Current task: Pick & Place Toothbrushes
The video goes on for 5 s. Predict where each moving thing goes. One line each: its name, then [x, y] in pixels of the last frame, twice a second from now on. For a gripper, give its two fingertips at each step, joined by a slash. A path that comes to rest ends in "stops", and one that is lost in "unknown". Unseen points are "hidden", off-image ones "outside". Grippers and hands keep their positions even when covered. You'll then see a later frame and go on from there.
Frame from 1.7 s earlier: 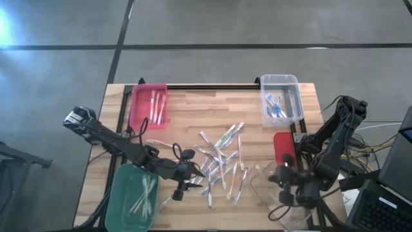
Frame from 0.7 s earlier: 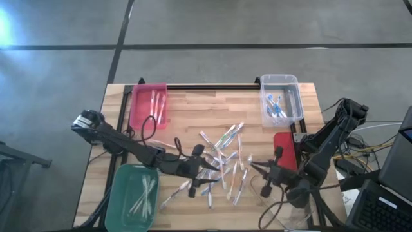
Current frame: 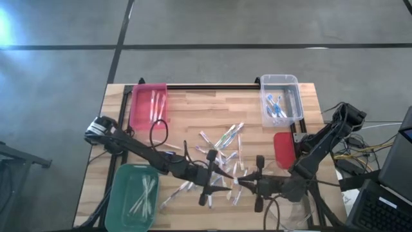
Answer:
pale green toothbrush: [236, 181] [236, 182] [237, 181] [237, 180] [223, 176] [185, 167] [162, 175] [154, 190] [145, 194] stops
robot's left gripper: [235, 179]/[232, 190] [240, 177]/[238, 187] [239, 181]/[239, 183] [239, 181]/[239, 183] [233, 179]/[233, 181] [189, 161]/[189, 163] [163, 171]/[164, 172] [158, 190]/[158, 191] [145, 191]/[146, 191] stops
robot's right gripper: [235, 182]/[235, 182] [235, 182]/[235, 182] [235, 182]/[235, 181] [235, 182]/[235, 181] [241, 173]/[243, 166] [243, 168]/[249, 154] stops

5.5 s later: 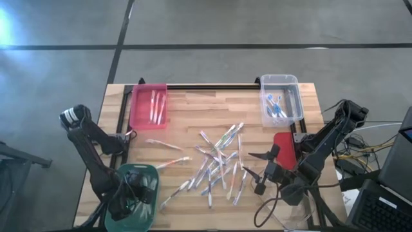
robot's left gripper: [146, 192]/[150, 194] [152, 182]/[156, 184] [157, 161]/[158, 166] [159, 147]/[162, 153] stops
robot's right gripper: [243, 166]/[248, 154] [239, 167]/[241, 159] [254, 157]/[254, 156] [273, 161]/[273, 161] [284, 160]/[284, 160] [263, 171]/[263, 171] [249, 194]/[249, 194] [256, 184]/[256, 183] [264, 188]/[264, 188] [289, 211]/[289, 211] [283, 227]/[283, 227]

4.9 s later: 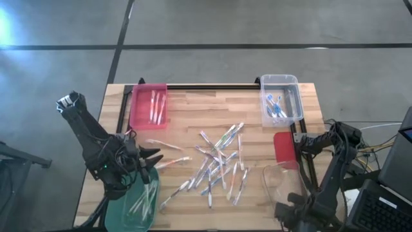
robot's right gripper: [285, 224]/[285, 224] outside [260, 194]/[260, 194] [254, 180]/[254, 179] [262, 177]/[262, 177] [259, 175]/[259, 175] [241, 184]/[241, 184] [239, 182]/[239, 182] [247, 173]/[247, 173] [247, 169]/[247, 169] [250, 177]/[246, 172]

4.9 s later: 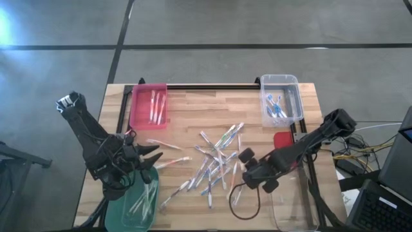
purple and white toothbrush: [241, 186] [241, 186] [241, 186] [241, 186] [238, 185] hidden hidden hidden [281, 173] [282, 179] [283, 187]
robot's right gripper: [251, 175]/[248, 171] [245, 184]/[240, 177] [246, 187]/[241, 180] [245, 188]/[240, 182] [243, 187]/[242, 186] [246, 186]/[246, 186] [240, 173]/[240, 173] [252, 157]/[253, 157] [280, 173]/[280, 173] [291, 187]/[292, 187] [294, 198]/[294, 198]

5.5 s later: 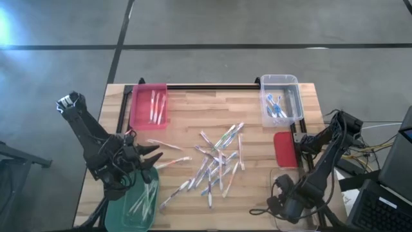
robot's right gripper: [285, 203]/[286, 203] [286, 204]/[286, 204] [285, 203]/[286, 203] [284, 205]/[288, 203] [285, 206]/[292, 204] [292, 196]/[296, 194] [277, 174]/[278, 173] [256, 160]/[258, 159] [239, 149]/[241, 147] [233, 130]/[239, 130] [229, 131]/[238, 134]

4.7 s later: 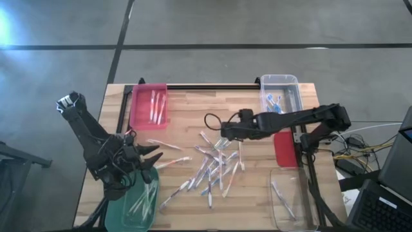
blue and white toothbrush: [232, 136] [232, 136] [232, 136] [232, 136] [232, 136] [233, 135] [234, 133] [236, 126] [242, 106] [258, 84] [274, 77]
robot's right gripper: [231, 129]/[238, 129] [228, 136]/[238, 139] [225, 136]/[234, 139] [226, 138]/[233, 141] [226, 144]/[233, 145] [229, 145]/[232, 145] [230, 144]/[231, 144] [234, 133]/[235, 133] [240, 115]/[241, 115] [257, 94]/[257, 94] [274, 85]/[275, 85]

